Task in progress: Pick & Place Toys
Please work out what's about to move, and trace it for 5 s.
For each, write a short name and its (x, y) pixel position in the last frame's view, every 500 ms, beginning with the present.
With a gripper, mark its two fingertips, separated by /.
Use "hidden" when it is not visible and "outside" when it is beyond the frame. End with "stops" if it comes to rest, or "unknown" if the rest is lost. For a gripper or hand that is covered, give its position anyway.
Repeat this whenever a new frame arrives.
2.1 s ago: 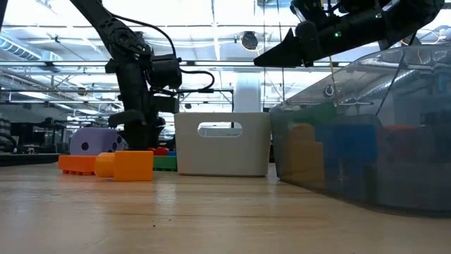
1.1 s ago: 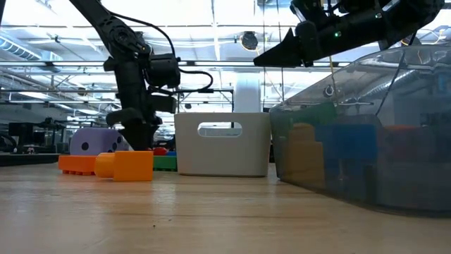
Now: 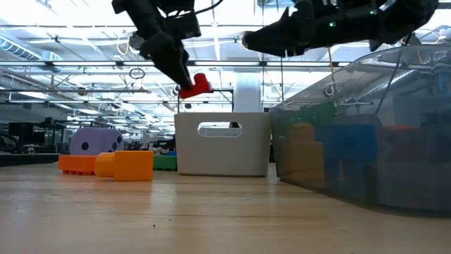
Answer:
red toy block: (195, 87) (202, 82) (206, 78) (206, 77) (206, 75) (206, 72) (243, 49) (295, 16) (333, 46) (344, 88) (348, 128)
robot's left gripper: (194, 91)/(192, 91) (200, 85)/(198, 86) (204, 82)/(201, 83) (205, 81)/(202, 82) (206, 80)/(204, 81) (206, 70)/(204, 71) (187, 38)/(186, 37) (183, 63)/(182, 56) (196, 76)/(197, 62) (200, 54)/(199, 35) (197, 50)/(196, 29)
robot's right gripper: (247, 39)/(250, 46) (211, 55)/(217, 59) (210, 73)/(219, 76) (212, 74)/(218, 76) (214, 78)/(217, 79) (214, 77)/(217, 77) (249, 55)/(250, 56) (307, 3)/(302, 15) (347, 40)/(334, 54) (371, 98)/(354, 108) (359, 99)/(342, 110)

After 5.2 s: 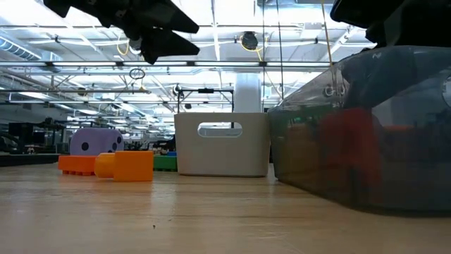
robot's left gripper: (199, 51)/(197, 30) (195, 59)/(192, 45) (150, 112)/(153, 110) (128, 125)/(139, 126) (108, 116)/(121, 119) (118, 87)/(131, 84) (90, 95)/(113, 94) (90, 94)/(118, 94) (86, 110)/(115, 112) (81, 129)/(112, 130) (92, 132)/(122, 129)
robot's right gripper: (361, 98)/(342, 111) (353, 36)/(329, 60) (283, 32)/(280, 39) (271, 56)/(273, 61) (270, 58)/(273, 63) (270, 58)/(273, 63) (269, 44)/(269, 55) (272, 41)/(272, 57) stops

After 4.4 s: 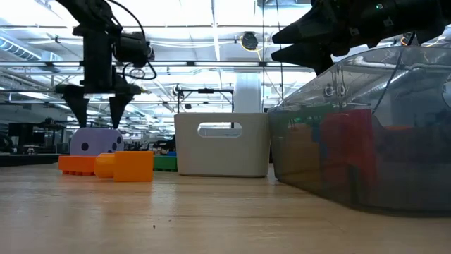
purple foam die: (97, 147) (102, 146) (105, 146) (107, 146) (108, 146) (108, 146) (107, 145) (106, 145) stops
robot's left gripper: (83, 127)/(113, 129) (91, 132)/(122, 130) (93, 132)/(122, 130) (100, 133)/(125, 131) (97, 140)/(121, 142) (95, 139)/(118, 142) (94, 138)/(117, 143) (94, 137)/(115, 143) (96, 138)/(115, 143) (113, 126)/(130, 128) (110, 127)/(122, 128)

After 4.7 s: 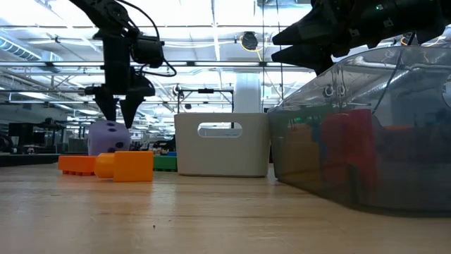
purple foam die: (109, 143) (104, 142) (98, 141) (93, 141) (87, 141) (87, 144) stops
robot's left gripper: (113, 126)/(127, 128) (107, 127)/(119, 127) (99, 124)/(107, 126) (100, 125)/(106, 126) (95, 125)/(104, 127) (94, 125)/(103, 128) (92, 125)/(110, 130) (74, 122)/(100, 127) (78, 114)/(103, 117) (62, 123)/(95, 127) (74, 125)/(108, 127)

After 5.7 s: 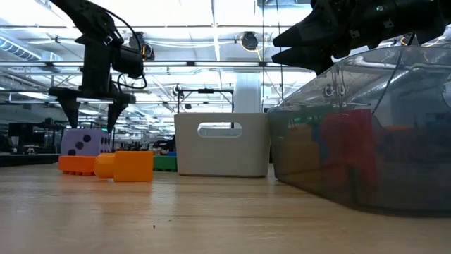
purple foam die: (85, 147) (82, 145) (83, 144) (82, 144) (80, 145) (79, 145) (87, 144) (116, 141) (132, 140) (130, 142) (125, 145)
robot's left gripper: (74, 129)/(108, 133) (69, 133)/(103, 138) (68, 137)/(100, 143) (66, 137)/(96, 144) (66, 137)/(90, 143) (68, 137)/(90, 143) (80, 135)/(101, 139) (116, 132)/(135, 129) (138, 128)/(146, 125) (129, 131)/(143, 127) (118, 132)/(129, 131)

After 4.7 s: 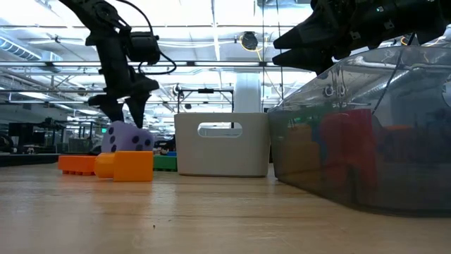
robot's left gripper: (121, 132)/(137, 129) (117, 134)/(125, 133) (117, 133)/(129, 132) (130, 117)/(143, 113) (132, 115)/(142, 112) (153, 86)/(166, 81) (177, 57)/(193, 47) (183, 47)/(200, 33) (185, 41)/(202, 25) (187, 39)/(204, 23) (189, 37)/(205, 21)
robot's right gripper: (275, 45)/(275, 59) (275, 44)/(275, 59) (275, 45)/(275, 59) (275, 45)/(275, 59) (269, 57)/(269, 66) (277, 78)/(274, 85) stops

